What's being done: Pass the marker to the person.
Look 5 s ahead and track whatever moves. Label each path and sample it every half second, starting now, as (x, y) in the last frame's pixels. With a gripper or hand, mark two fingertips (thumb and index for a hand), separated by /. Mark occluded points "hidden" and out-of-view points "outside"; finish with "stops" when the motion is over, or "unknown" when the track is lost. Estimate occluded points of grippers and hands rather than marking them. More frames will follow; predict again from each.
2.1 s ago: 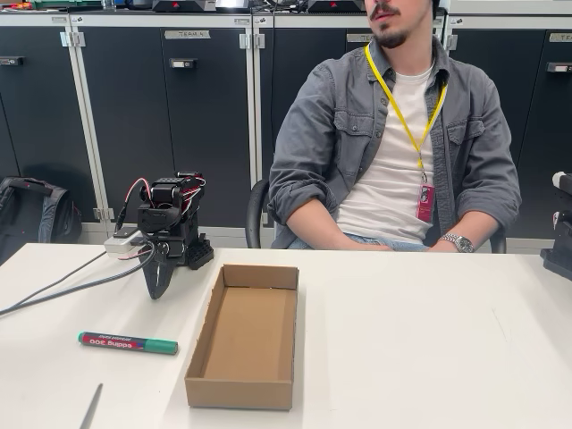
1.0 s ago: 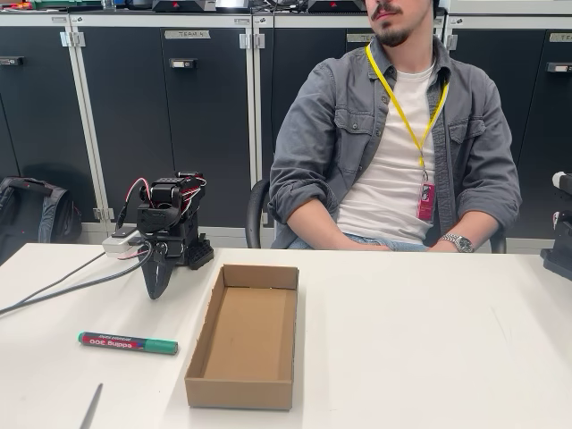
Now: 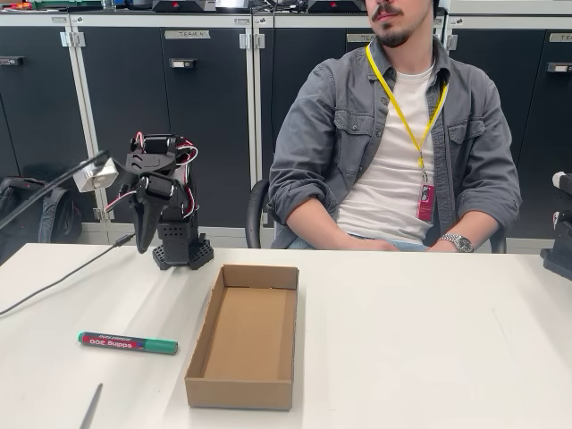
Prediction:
human hand on the left: (396, 248)/(393, 259) (416, 194)/(427, 211) (386, 173)/(424, 189) (356, 151)/(421, 166) (326, 130)/(418, 144) (324, 131)/(415, 147) (322, 133)/(412, 151) (317, 151)/(409, 174) (314, 161)/(407, 186) stops
gripper: (143, 252)/(143, 252) (118, 266)/(118, 266) (130, 290)/(130, 290) (116, 299)/(114, 302) (112, 305)/(97, 317) (122, 311)/(103, 331) (126, 320)/(106, 348) (131, 331)/(111, 363) (128, 339)/(108, 371) (117, 354)/(110, 362) (117, 354)/(112, 360)

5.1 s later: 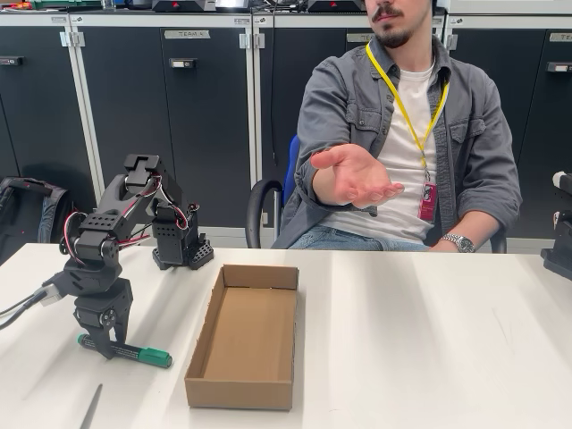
green-capped marker: (125, 350) (134, 321) (136, 272) (166, 225) (203, 178) (250, 150) (304, 133) (345, 132) (366, 148) (376, 152) (369, 168)
human hand on the left: (311, 160)/(403, 188) (307, 163)/(399, 189) (306, 165)/(397, 192) (305, 169)/(395, 195) (303, 173)/(392, 199) (303, 177)/(390, 203) (302, 180)/(390, 207) (302, 184)/(390, 210) (304, 189)/(392, 213) (312, 189)/(402, 206) (319, 184)/(411, 195)
gripper: (119, 351)/(114, 357) (125, 325)/(120, 330) (129, 280)/(124, 283) (146, 232)/(143, 231) (193, 190)/(196, 183) (258, 147)/(263, 137) (325, 133)/(326, 122) (353, 138)/(352, 131) (372, 153)/(374, 148) (388, 146)/(391, 139) (373, 177)/(377, 172)

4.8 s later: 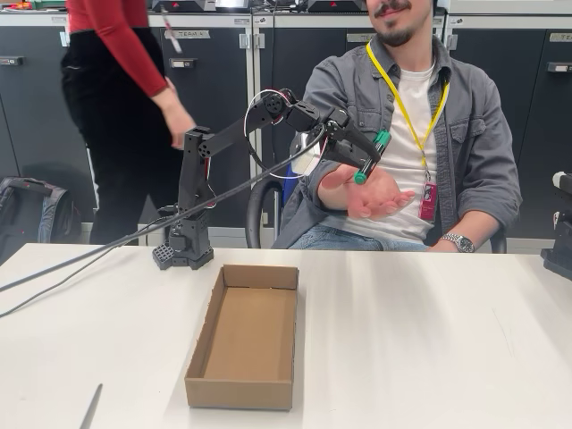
green-capped marker: (373, 157) (367, 173) (366, 173) (375, 205) (376, 206) (378, 205) (379, 215) (373, 250) (370, 256) stops
human hand on the left: (322, 183)/(414, 194) (316, 188)/(409, 198) (314, 194)/(407, 205) (314, 196)/(407, 205) (324, 196)/(403, 186) (366, 195)/(406, 200) (400, 205)/(403, 222) (402, 245)/(388, 261) (404, 252)/(385, 268) stops
gripper: (377, 161)/(381, 156) (371, 178)/(375, 173) (371, 179)/(375, 174) (367, 183)/(380, 169) (367, 183)/(381, 168) (364, 180)/(378, 165) (363, 182)/(377, 167) (360, 180)/(374, 165) (357, 179)/(370, 163) (355, 180)/(369, 164) (353, 183)/(366, 168)

